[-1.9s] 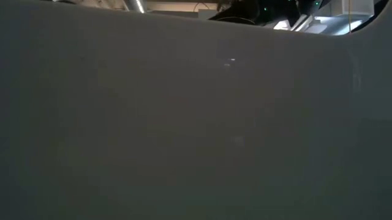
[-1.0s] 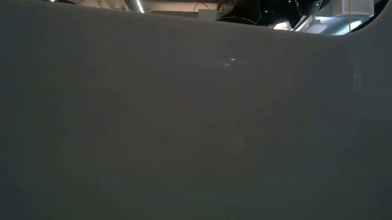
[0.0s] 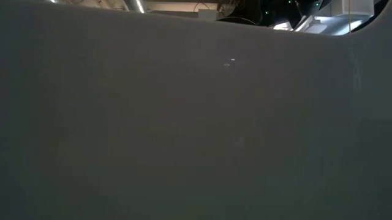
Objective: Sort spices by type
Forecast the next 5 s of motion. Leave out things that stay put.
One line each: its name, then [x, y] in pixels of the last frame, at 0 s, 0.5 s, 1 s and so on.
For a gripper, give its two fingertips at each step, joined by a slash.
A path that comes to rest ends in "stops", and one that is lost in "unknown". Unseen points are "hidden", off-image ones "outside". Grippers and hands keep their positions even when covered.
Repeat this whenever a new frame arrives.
right gripper: [208, 28]/[241, 35] [208, 28]/[241, 35] [208, 28]/[241, 35] [208, 28]/[241, 35] [208, 28]/[241, 35] [207, 28]/[240, 35] [204, 28]/[239, 35] [202, 28]/[238, 35] [189, 28]/[225, 37] [176, 28]/[212, 38] [159, 29]/[198, 43]

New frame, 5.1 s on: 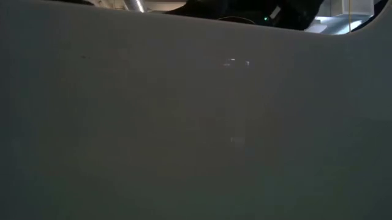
right gripper: [153, 31]/[193, 46] [147, 37]/[187, 52] [159, 49]/[196, 58] [165, 52]/[202, 61] stops

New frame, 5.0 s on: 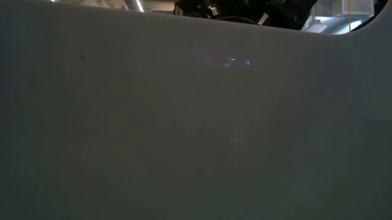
right gripper: [165, 52]/[202, 61] [165, 52]/[202, 61] [165, 52]/[202, 61] [165, 52]/[202, 61] [165, 52]/[202, 61] [168, 48]/[205, 57] [180, 34]/[214, 39] [204, 23]/[232, 27] [209, 29]/[239, 33] [203, 33]/[235, 38] [183, 30]/[219, 37]

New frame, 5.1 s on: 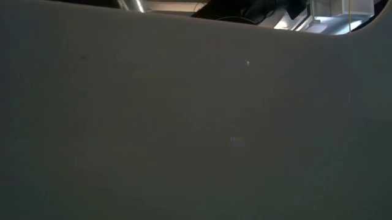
right gripper: [181, 29]/[217, 37] [175, 37]/[212, 45] [169, 44]/[206, 53] [165, 49]/[202, 58] [165, 53]/[202, 62] [165, 55]/[202, 64] [169, 58]/[206, 65] [174, 57]/[211, 63] [179, 27]/[214, 32] [191, 4]/[222, 7] outside

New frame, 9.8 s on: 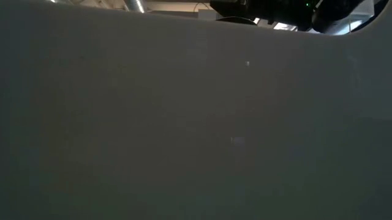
white plastic bin: [190, 122] [190, 122] [190, 122] [190, 122] [190, 122] [190, 122] [190, 122] [187, 125] [179, 128] [173, 129] [167, 130]
yellow-green spice bottle with blue label: hidden hidden hidden hidden hidden hidden [153, 7] [146, 28] [144, 64] hidden hidden
left gripper: outside outside outside outside outside outside outside [118, 23]/[159, 18] [124, 61]/[162, 32] [119, 76]/[160, 49] [151, 67]/[165, 28]
right gripper: [209, 4]/[221, 0] [209, 4]/[220, 0] [209, 5]/[218, 0] [209, 5]/[217, 0] [208, 4]/[216, 0] [206, 6]/[212, 0] [206, 11]/[208, 0] [207, 15]/[206, 0] [208, 16]/[205, 0] [208, 20]/[206, 2] [208, 20]/[206, 2]

